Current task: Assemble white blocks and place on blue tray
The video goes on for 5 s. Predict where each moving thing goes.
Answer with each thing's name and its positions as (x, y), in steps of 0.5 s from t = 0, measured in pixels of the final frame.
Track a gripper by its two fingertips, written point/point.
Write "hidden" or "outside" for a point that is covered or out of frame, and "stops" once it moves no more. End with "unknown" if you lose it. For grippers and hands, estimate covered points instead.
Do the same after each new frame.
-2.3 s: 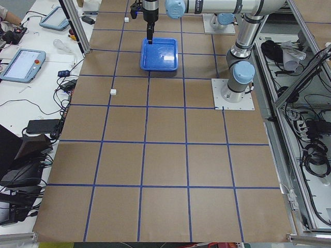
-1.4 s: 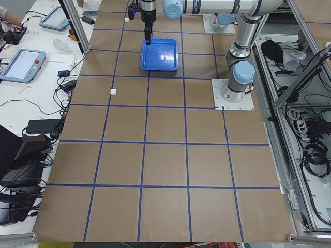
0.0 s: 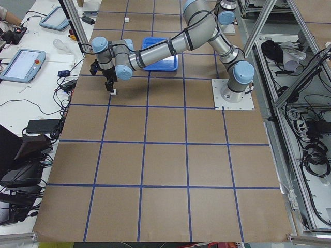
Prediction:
white block: (113, 92) (113, 92) (113, 92) (114, 91) (118, 82) (129, 71) (143, 58) (154, 51) (157, 52) (160, 53) (161, 54)
robot's left gripper: (113, 93)/(116, 83) (112, 96)/(115, 86) (113, 97)/(115, 87) (114, 95)/(114, 90) (117, 87)/(118, 83) (129, 69)/(130, 65) (146, 59)/(146, 55) (153, 53)/(154, 50) (158, 57)/(158, 54) (160, 58)/(160, 54) (161, 58)/(161, 54)
robot's right gripper: outside outside outside outside outside (144, 2)/(135, 1) (141, 5)/(132, 5) (139, 8)/(130, 8) (136, 12)/(126, 12) (134, 15)/(124, 15) (133, 17)/(123, 17)

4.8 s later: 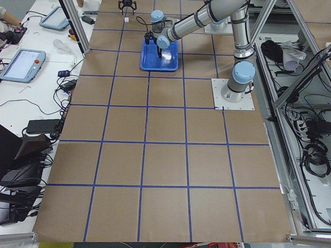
white block: (127, 20) (127, 20) (127, 20) (127, 19) (128, 19) (134, 16) hidden hidden hidden hidden hidden
robot's left gripper: (160, 57)/(160, 54) (161, 58)/(160, 52) (159, 57)/(159, 49) (156, 54)/(156, 45) (155, 51)/(156, 42) (157, 54)/(159, 45) (158, 57)/(159, 48) (159, 59)/(159, 49) (160, 57)/(160, 53) stops
robot's right gripper: (133, 16)/(123, 16) (133, 18)/(123, 18) (132, 19)/(124, 19) (131, 20)/(125, 20) (131, 19)/(127, 19) (136, 15)/(132, 15) (144, 17)/(140, 18) (154, 29)/(150, 29) (162, 38)/(157, 38) (162, 44)/(158, 44) (162, 48)/(157, 48)

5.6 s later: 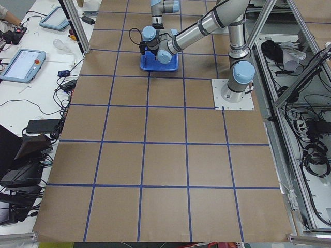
robot's left gripper: (159, 57)/(159, 57) (159, 57)/(159, 57) (159, 57)/(159, 57) (159, 57)/(159, 57) (159, 57)/(159, 57) (158, 58)/(158, 58) (156, 56)/(156, 55) (153, 50)/(154, 47) (153, 42)/(155, 33) (153, 38)/(156, 28) (153, 40)/(156, 29)
robot's right gripper: (162, 51)/(158, 51) (162, 51)/(158, 52) (163, 52)/(159, 52) (164, 52)/(158, 52) (162, 44)/(152, 43) (156, 26)/(149, 23) (152, 3)/outside outside outside outside outside

